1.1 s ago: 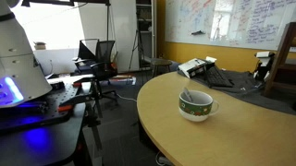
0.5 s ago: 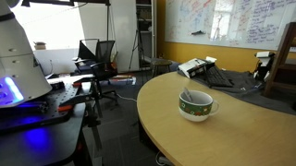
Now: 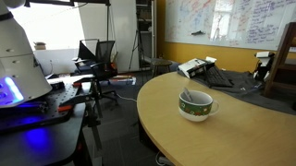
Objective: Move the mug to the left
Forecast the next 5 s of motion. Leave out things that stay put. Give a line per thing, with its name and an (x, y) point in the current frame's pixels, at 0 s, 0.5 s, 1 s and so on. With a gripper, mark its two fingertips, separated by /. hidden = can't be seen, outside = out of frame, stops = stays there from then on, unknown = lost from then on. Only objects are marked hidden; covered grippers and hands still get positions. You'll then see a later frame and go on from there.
green and white mug: (197, 106) (197, 106) (197, 106) (197, 106) (197, 106) (197, 105) (198, 105) (197, 95) (196, 86) (182, 84) (175, 87)
grey utensil: (188, 95) (188, 95) (188, 95) (188, 95) (188, 95) (189, 95) (189, 95) (188, 86) (187, 77) (174, 77) (168, 80)
gripper: (153, 1)/(151, 5) (182, 40)/(180, 40) (186, 53)/(185, 53) (189, 60)/(190, 59) (196, 85)/(200, 83) (202, 98)/(206, 96) (205, 101)/(207, 100) (204, 99)/(204, 98) (204, 80)/(205, 80) (181, 79)/(181, 79) (174, 81)/(175, 80)

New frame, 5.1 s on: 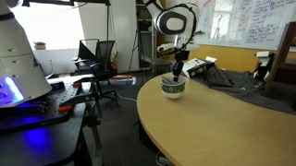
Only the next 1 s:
gripper: (176, 81)/(176, 80) (174, 81)/(175, 79) (182, 68)/(184, 64)

